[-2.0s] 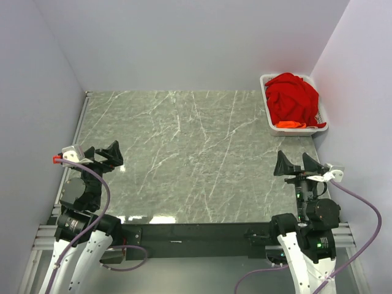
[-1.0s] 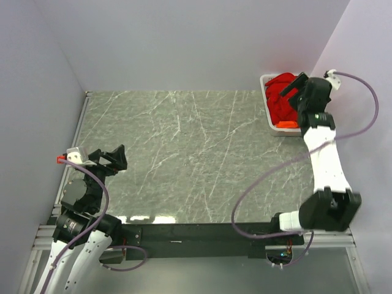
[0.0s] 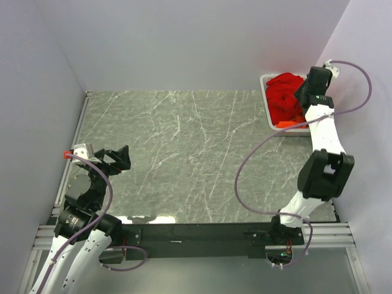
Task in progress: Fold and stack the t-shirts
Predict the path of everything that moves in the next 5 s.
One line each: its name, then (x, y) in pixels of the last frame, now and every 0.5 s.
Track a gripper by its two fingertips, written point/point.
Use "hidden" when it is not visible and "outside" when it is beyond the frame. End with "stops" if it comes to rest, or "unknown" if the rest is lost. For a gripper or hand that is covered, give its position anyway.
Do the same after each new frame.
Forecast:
red t-shirt: (292, 100) (264, 104) (180, 146) (177, 153) (208, 156) (210, 158) (211, 159) (211, 159) (202, 158) (192, 154) (183, 127)
robot's left gripper: (105, 149)/(126, 145) (104, 149)/(126, 145) (105, 149)/(127, 145) (116, 148)/(137, 146) (140, 156)/(158, 153) (158, 162)/(174, 157) (162, 160)/(175, 154) (172, 160)/(176, 159) (158, 135)/(158, 135) (141, 125)/(141, 125) (135, 129)/(135, 129)
robot's right gripper: (301, 93)/(301, 93) (273, 70)/(273, 70) (175, 111)/(175, 111) (199, 123)/(199, 123) (229, 144)/(243, 145) (223, 157)/(237, 156) (217, 161)/(230, 160) (215, 169)/(227, 167) (206, 165)/(218, 162) (217, 170)/(230, 168) (213, 177)/(220, 176)

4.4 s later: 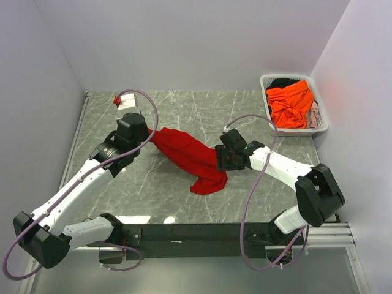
red t-shirt: (194, 158) (184, 131) (175, 105) (172, 96) (177, 117) (183, 137) (186, 150) stops
robot's left gripper: (142, 124)/(142, 124) (136, 129)/(136, 129) (113, 90)/(113, 90) (85, 57)/(85, 57) (92, 67)/(92, 67) (131, 126)/(131, 126) (116, 146)/(129, 134) (158, 156)/(177, 155) (201, 137)/(218, 140) (204, 146)/(209, 147) (168, 139)/(168, 139)
robot's right gripper: (219, 169)/(231, 168) (212, 176)/(222, 176) (227, 120)/(227, 120) (240, 97)/(240, 97) (241, 117)/(241, 117) (220, 93)/(220, 93) (209, 126)/(220, 125) (227, 161)/(236, 162) (233, 149)/(240, 153) (232, 153)/(239, 157) (231, 153)/(238, 157)

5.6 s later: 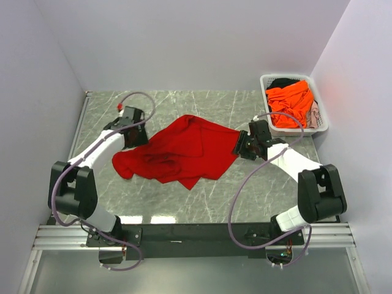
red t-shirt: (183, 153) (183, 153) (183, 153) (183, 153) (183, 153) (184, 152) (184, 152) (183, 151) (183, 151) (188, 121) (193, 88)
robot's left gripper: (127, 146)/(143, 143) (192, 145)/(202, 147) (198, 149)/(206, 151) (197, 151)/(203, 153) (198, 152)/(198, 152) (191, 144)/(191, 144) (158, 123)/(158, 123) (153, 126)/(153, 126) (152, 126)/(152, 126) (139, 119)/(139, 119) (99, 50)/(99, 50)
robot's right gripper: (233, 152)/(241, 155) (237, 151)/(245, 154) (238, 154)/(246, 157) (238, 155)/(246, 157) (238, 155)/(246, 157) (238, 147)/(247, 150) (246, 131)/(254, 133) (248, 137)/(256, 138) (247, 138)/(252, 138) (251, 136)/(251, 136) (278, 60)/(278, 60)

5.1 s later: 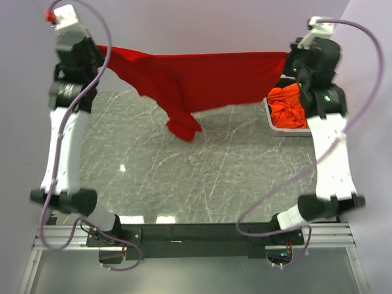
red t-shirt: (194, 82) (191, 112) (193, 160) (190, 175) (190, 165) (190, 158) (190, 160) (190, 164) (191, 167) stops
robot's left gripper: (91, 47)/(91, 47) (17, 66)/(17, 66) (102, 77)/(102, 77) (138, 114)/(138, 114) (141, 92)/(141, 92) (141, 102)/(141, 102) (139, 108)/(139, 108) (134, 119)/(134, 119) (133, 136)/(133, 136) (136, 150)/(136, 150) (136, 151)/(136, 151)
robot's right gripper: (288, 56)/(288, 56) (316, 96)/(316, 96) (280, 109)/(280, 109) (256, 131)/(256, 131) (257, 115)/(257, 115) (259, 113)/(259, 113) (261, 113)/(261, 113) (261, 122)/(261, 122) (261, 129)/(261, 129) (259, 137)/(259, 137) (259, 141)/(259, 141)

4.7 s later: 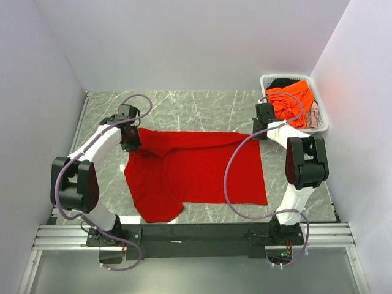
robot's left gripper: (136, 151)/(136, 151) (136, 152)/(136, 152) (135, 153)/(135, 153) (134, 156)/(134, 156) (134, 158)/(134, 158) (134, 158)/(134, 158) (135, 158)/(135, 158) (135, 159)/(135, 159) (134, 163)/(134, 163) (134, 161)/(134, 161) (134, 172)/(142, 168)
robot's right gripper: (259, 138)/(259, 138) (259, 143)/(259, 143) (255, 148)/(259, 149) (255, 145)/(264, 151) (255, 138)/(261, 147) (253, 139)/(257, 149) (255, 146)/(256, 148) (260, 146)/(260, 146) (260, 153)/(263, 157) (263, 146)/(270, 153) (257, 141)/(264, 147)

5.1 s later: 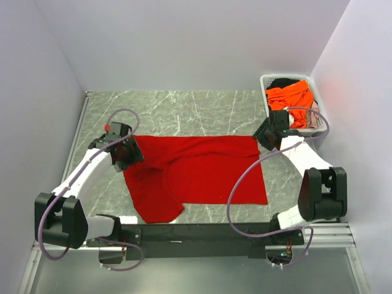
red t-shirt: (190, 173) (190, 173) (189, 173) (183, 170) (177, 167) stops
robot's left gripper: (128, 168)/(141, 161) (127, 140)/(134, 135) (127, 141)/(127, 141) (117, 136)/(117, 136) (105, 138)/(117, 127) (109, 150)/(125, 138) (110, 159)/(126, 149) (109, 159)/(123, 150) (138, 153)/(152, 153) (151, 154)/(158, 156) (152, 154)/(156, 156)
robot's right gripper: (254, 138)/(262, 143) (248, 136)/(254, 141) (244, 138)/(249, 143) (243, 134)/(248, 139) (243, 137)/(249, 142) (243, 144)/(248, 150) (244, 149)/(244, 149) stops

